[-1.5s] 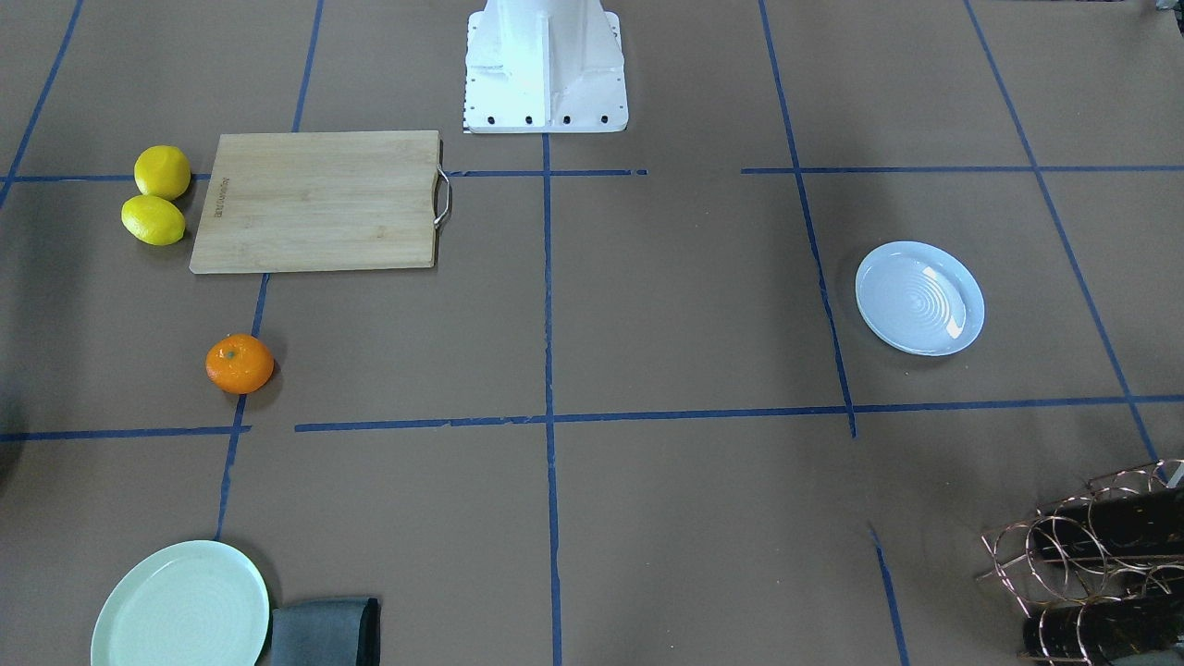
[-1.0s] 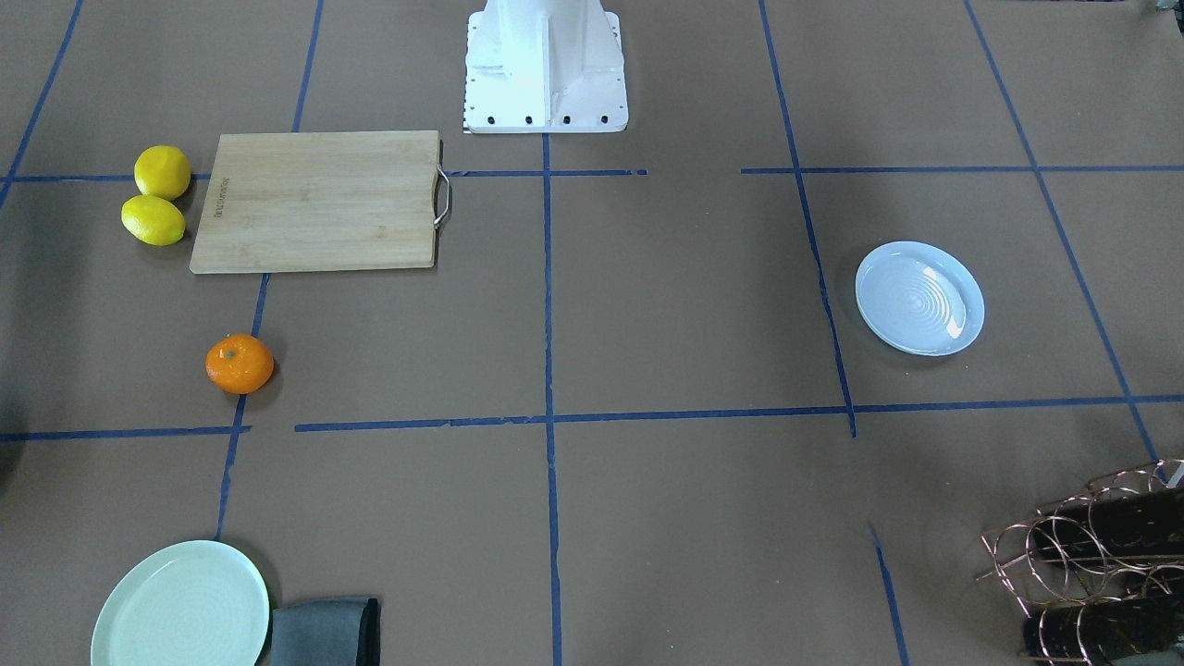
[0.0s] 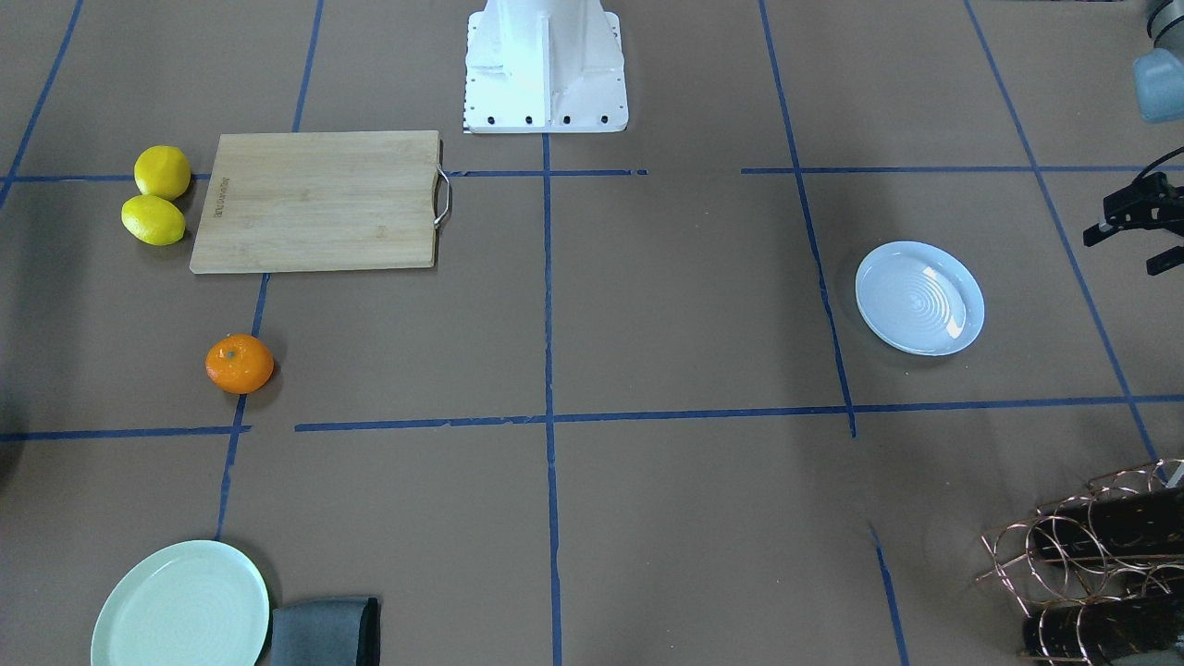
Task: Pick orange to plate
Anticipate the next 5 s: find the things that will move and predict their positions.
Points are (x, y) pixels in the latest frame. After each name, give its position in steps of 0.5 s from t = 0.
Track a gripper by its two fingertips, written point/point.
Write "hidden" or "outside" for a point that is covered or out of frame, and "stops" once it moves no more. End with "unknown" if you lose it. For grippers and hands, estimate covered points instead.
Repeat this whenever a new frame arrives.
light blue plate: (919, 298) (919, 298) (919, 298) (919, 297) (918, 293) (905, 287) (818, 278) (663, 275) (548, 276) (542, 293) (538, 302)
robot's left gripper: (1147, 268)/(1088, 241) (1059, 309)/(1002, 299) (1015, 303)/(962, 293) (1001, 301)/(954, 292) (982, 300)/(961, 296) (967, 297)/(966, 297) (902, 283)/(901, 282) (698, 264)/(697, 264) (610, 273)/(608, 273) (605, 287)/(603, 287) (610, 275)/(581, 272)
robot's right gripper: outside outside outside outside outside outside outside outside outside outside (100, 298)/(27, 319)

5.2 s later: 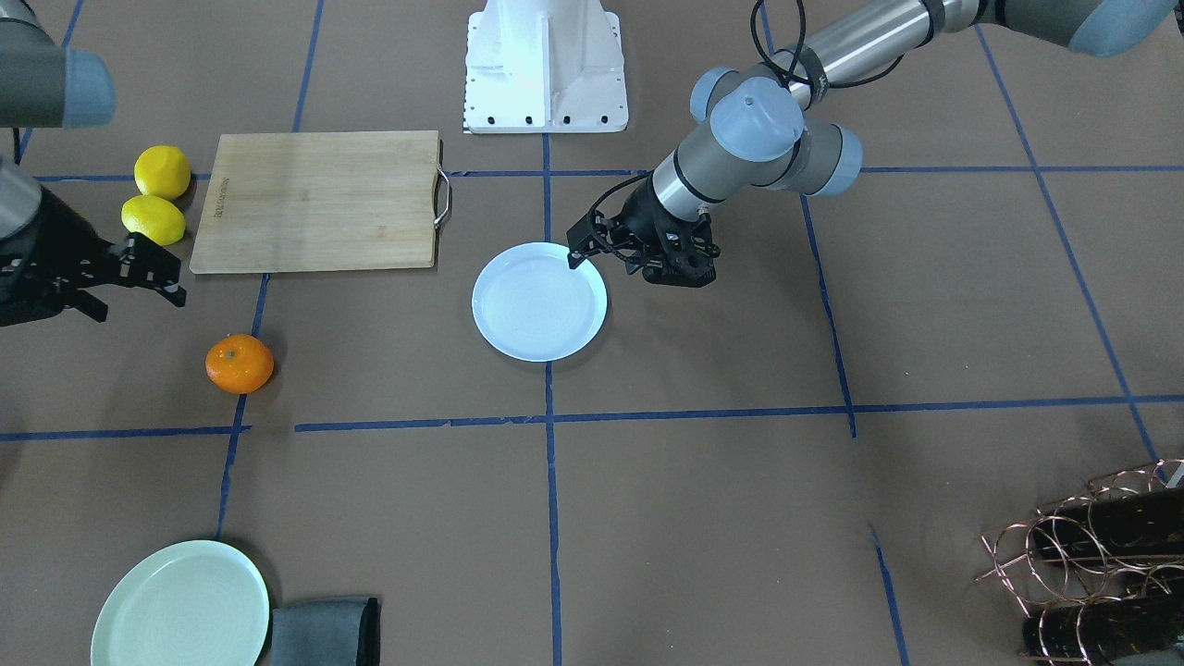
orange: (239, 364) (239, 364) (239, 364) (239, 364) (239, 365) (243, 365) (251, 364) (358, 327) (429, 308) (472, 304) (515, 300)
robot's left gripper: (621, 269)/(575, 264) (631, 268)/(577, 262) (631, 269)/(577, 262) (632, 269)/(577, 263) (631, 269)/(577, 262) (631, 269)/(576, 262) (631, 269)/(576, 262) (623, 234)/(566, 215) (667, 206)/(610, 180) (682, 209)/(627, 184) (681, 210)/(626, 186)
robot's right gripper: (177, 302)/(104, 316) (246, 323)/(173, 328) (252, 345)/(182, 348) (271, 354)/(204, 357) (272, 357)/(205, 359) (273, 360)/(207, 362) (283, 367)/(225, 369) (359, 339)/(306, 340) (516, 288)/(465, 289) (559, 296)/(509, 296) (561, 301)/(511, 300)

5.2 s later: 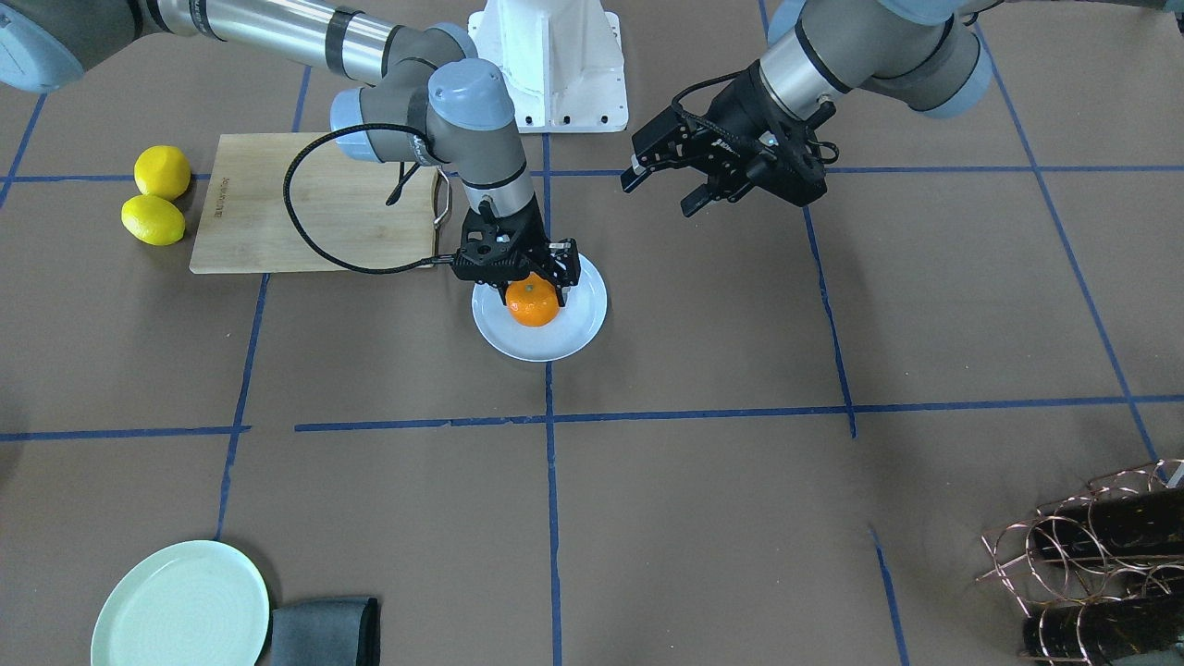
robot's left gripper: (681, 210)/(625, 186) (682, 211)/(627, 187) (685, 215)/(630, 192) (756, 258)/(701, 239) (904, 302)/(843, 279) (1094, 286)/(1024, 258) outside/(1134, 211) outside/(1141, 199) outside/(1139, 190) outside/(1139, 206) outside/(1154, 214)
robot's right gripper: (563, 305)/(513, 304) (568, 303)/(510, 302) (509, 275)/(447, 276) (270, 295)/(202, 301) (9, 318)/outside outside outside outside outside outside outside

